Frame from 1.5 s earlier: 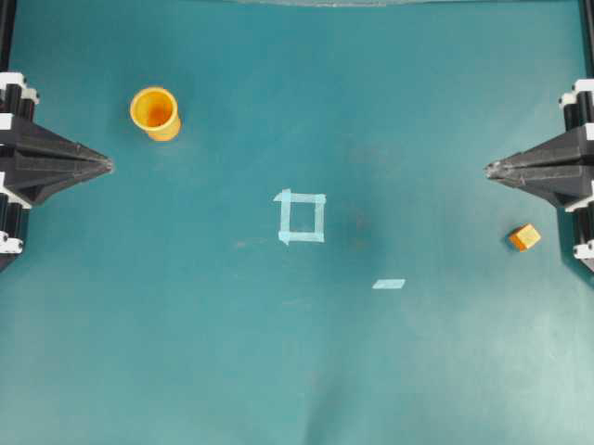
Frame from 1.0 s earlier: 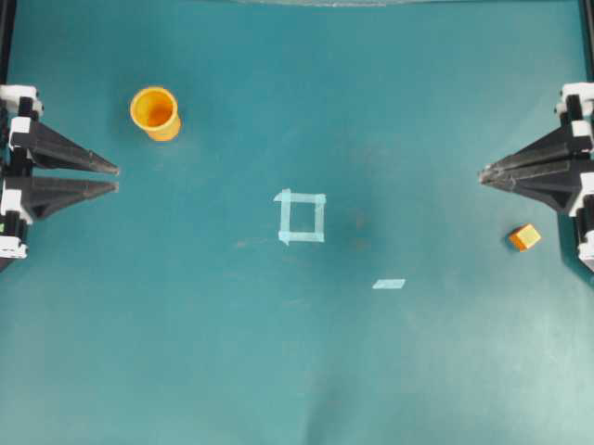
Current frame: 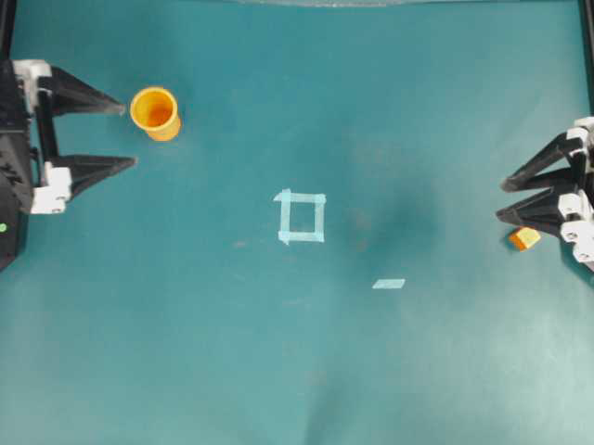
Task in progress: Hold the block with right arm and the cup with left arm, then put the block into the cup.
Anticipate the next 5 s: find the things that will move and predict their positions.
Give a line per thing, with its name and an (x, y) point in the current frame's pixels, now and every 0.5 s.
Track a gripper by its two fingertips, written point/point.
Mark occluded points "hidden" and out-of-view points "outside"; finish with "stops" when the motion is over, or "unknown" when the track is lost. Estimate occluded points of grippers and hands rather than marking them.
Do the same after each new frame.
orange plastic cup: (156, 114) (156, 114) (156, 114) (156, 114) (164, 112) (178, 112) (183, 113) (203, 121) (263, 160) (299, 168) (304, 174)
small orange block: (524, 237) (524, 237) (524, 237) (524, 237) (524, 237) (524, 237) (524, 237) (524, 237) (524, 237) hidden (505, 237)
left gripper: (125, 108)/(136, 161) (122, 107)/(139, 152) (118, 106)/(141, 144) (126, 116)/(150, 151) (149, 112)/(172, 149) (167, 103)/(193, 142) (177, 100)/(208, 138) (195, 108)/(223, 148) (256, 149)/(278, 188) (291, 155)/(312, 197) (296, 161)/(316, 203)
right gripper: (501, 186)/(497, 214) (513, 189)/(504, 216) (525, 191)/(511, 218) (524, 192)/(510, 219) (524, 189)/(510, 216) (524, 186)/(510, 213) (524, 186)/(509, 213) (533, 187)/(517, 214) (537, 210)/(520, 232) (525, 222)/(510, 243) (512, 227)/(498, 246)

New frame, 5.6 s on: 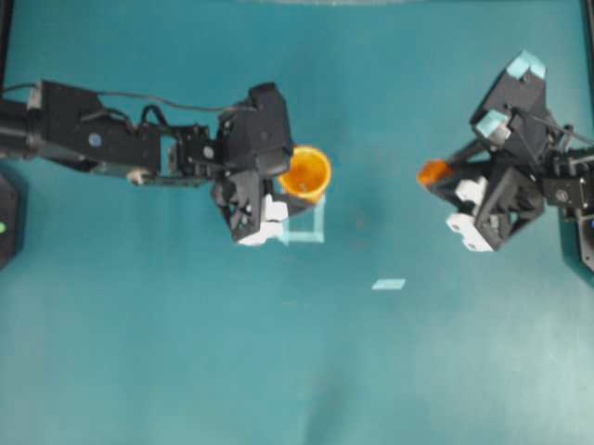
small orange block: (434, 173) (340, 138) (299, 134) (298, 135) (299, 136) (295, 177) (295, 178) (302, 173) (300, 171) stops
left gripper: (296, 161)/(316, 204) (296, 161)/(316, 205) (296, 162)/(315, 205) (292, 158)/(309, 202) (291, 158)/(308, 201) (291, 158)/(309, 201) (291, 158)/(309, 201) (298, 149)/(316, 197) (298, 146)/(315, 196) stops
right gripper: (442, 164)/(427, 186) (347, 128)/(333, 154) (303, 122)/(294, 152) (303, 122)/(293, 152) (303, 123)/(293, 153) (300, 127)/(290, 163) (299, 127)/(289, 163) (299, 127)/(285, 164) stops

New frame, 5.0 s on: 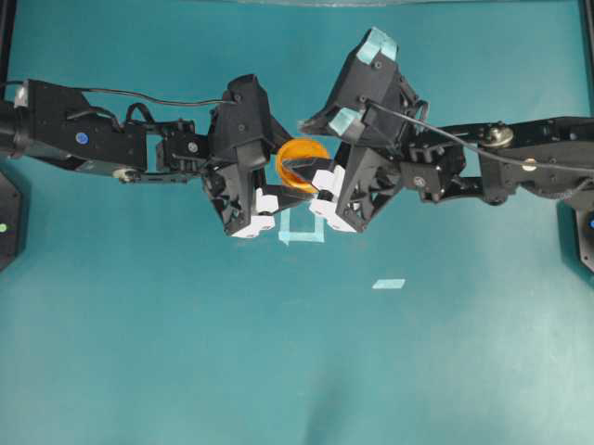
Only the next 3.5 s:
right gripper: (298, 126)/(282, 164) (303, 125)/(286, 160) (309, 121)/(290, 157) stops

